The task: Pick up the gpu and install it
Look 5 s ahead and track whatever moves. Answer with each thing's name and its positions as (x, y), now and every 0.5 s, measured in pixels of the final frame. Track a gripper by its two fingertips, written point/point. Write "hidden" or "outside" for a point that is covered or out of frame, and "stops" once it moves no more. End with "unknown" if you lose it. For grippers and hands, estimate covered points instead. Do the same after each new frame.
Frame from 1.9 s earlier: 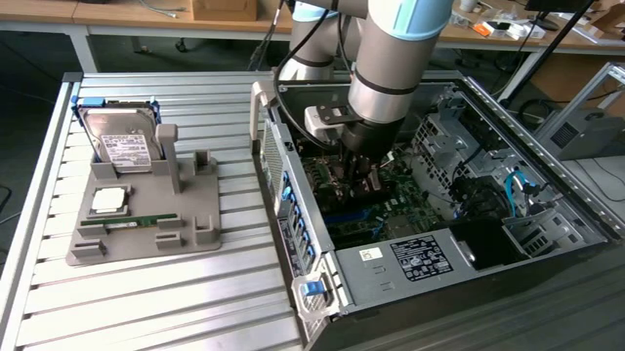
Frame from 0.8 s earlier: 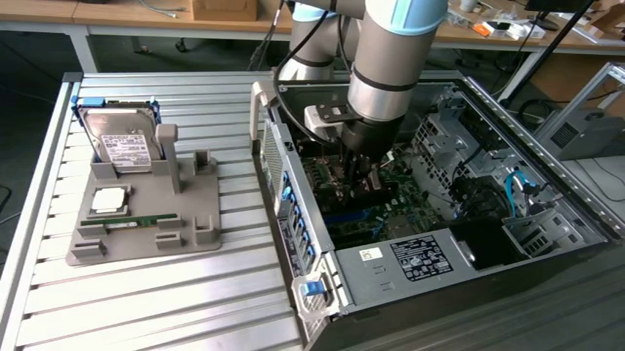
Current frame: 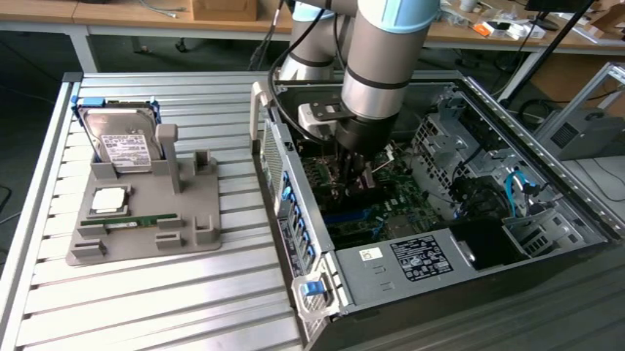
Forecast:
graphics card: (347, 197) (347, 199) (348, 201) (348, 201) (349, 200) (349, 200) (350, 200) (353, 201) (358, 200) stops
gripper: (343, 191)/(347, 199) (342, 193)/(345, 202) (344, 197)/(347, 206) (344, 197)/(347, 206) (344, 195)/(348, 204) (345, 195)/(348, 203) (346, 197)/(349, 206) (346, 198)/(350, 206) (354, 196)/(358, 204) stops

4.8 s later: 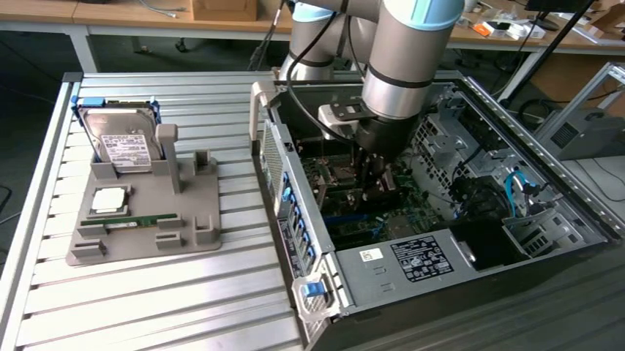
graphics card: (363, 199) (359, 199) (357, 199) (355, 200) (353, 199) (352, 198) (352, 197) (352, 196) (350, 197) stops
gripper: (358, 196)/(362, 204) (354, 196)/(358, 204) (351, 196)/(355, 204) (349, 195)/(353, 204) (346, 195)/(349, 203) (347, 194)/(350, 202) (348, 191)/(352, 199) (347, 191)/(351, 200) (344, 192)/(348, 201) stops

